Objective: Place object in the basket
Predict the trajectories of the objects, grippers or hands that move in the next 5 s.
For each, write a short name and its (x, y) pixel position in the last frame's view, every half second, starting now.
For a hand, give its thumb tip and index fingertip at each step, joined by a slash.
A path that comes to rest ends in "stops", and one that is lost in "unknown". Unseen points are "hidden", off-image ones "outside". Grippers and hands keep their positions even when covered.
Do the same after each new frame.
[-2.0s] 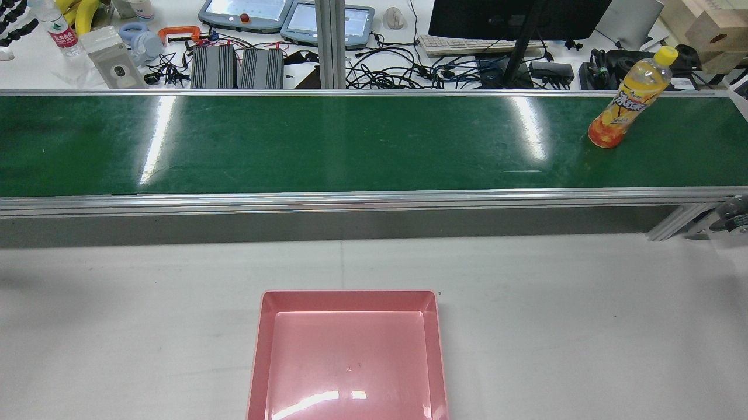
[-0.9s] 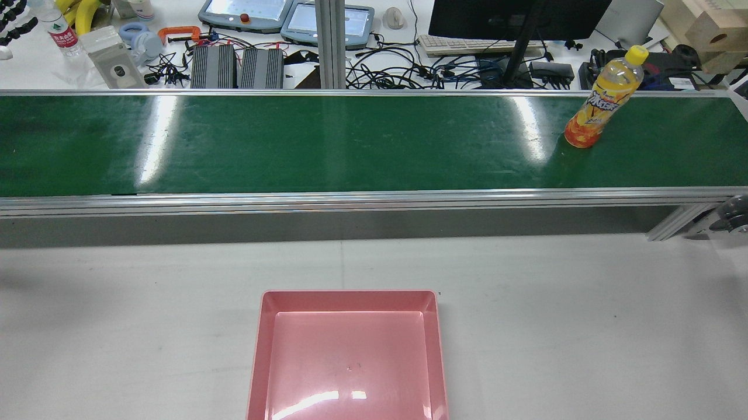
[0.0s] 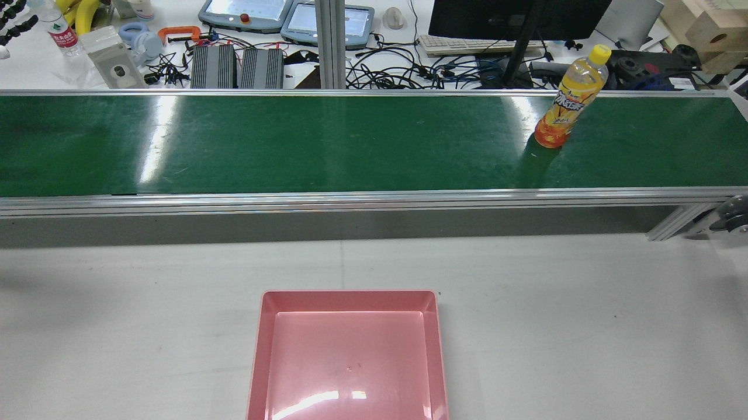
yellow-capped orange drink bottle: (570, 99) (546, 99) (536, 99) (515, 99) (495, 98) (486, 98) (462, 98) (450, 98) (430, 98) (410, 98) (391, 98)
left robot hand: (8, 54)/(36, 18) (11, 51)/(36, 18) (9, 51)/(37, 18) (11, 52)/(39, 18) (13, 52)/(41, 19) (16, 57)/(43, 23) (20, 61)/(45, 30) stops

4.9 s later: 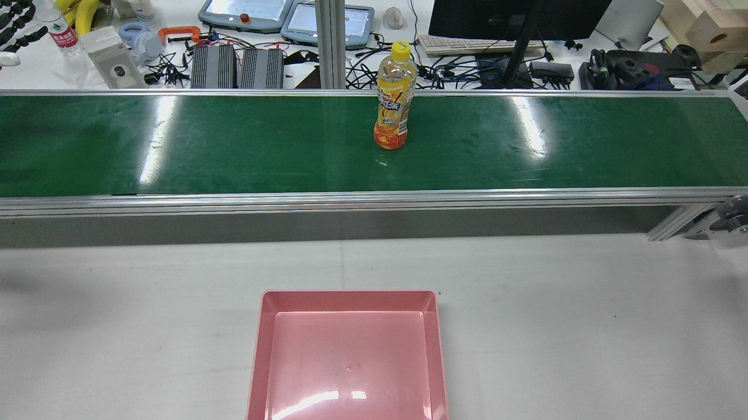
yellow-capped orange drink bottle: (395, 98) (378, 98) (358, 98) (339, 97) (324, 97) (310, 97) (289, 97) (268, 97) (250, 96) (228, 96) (209, 96)
left robot hand: (19, 61)/(47, 29) (19, 61)/(47, 29) (20, 60)/(48, 28) (19, 58)/(48, 25) (15, 58)/(47, 24) (21, 66)/(56, 32) (72, 94)/(107, 60) (86, 98)/(126, 65) (102, 97)/(139, 65) (125, 100)/(159, 70) (143, 100)/(173, 73)

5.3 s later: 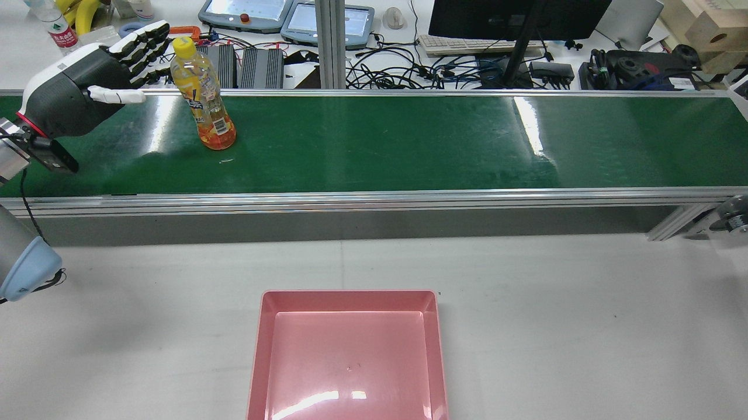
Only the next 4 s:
yellow-capped orange drink bottle: (203, 96) (183, 95) (162, 95) (144, 94) (147, 91) (200, 130) (285, 200) (351, 241) (365, 261)
left robot hand: (144, 98)/(172, 71) (151, 91)/(179, 69) (158, 84)/(187, 67) (161, 80)/(179, 72) (172, 75)/(181, 74) (230, 116)/(239, 110) (322, 192)/(331, 176) (384, 243)/(404, 219) (387, 270)/(413, 232)

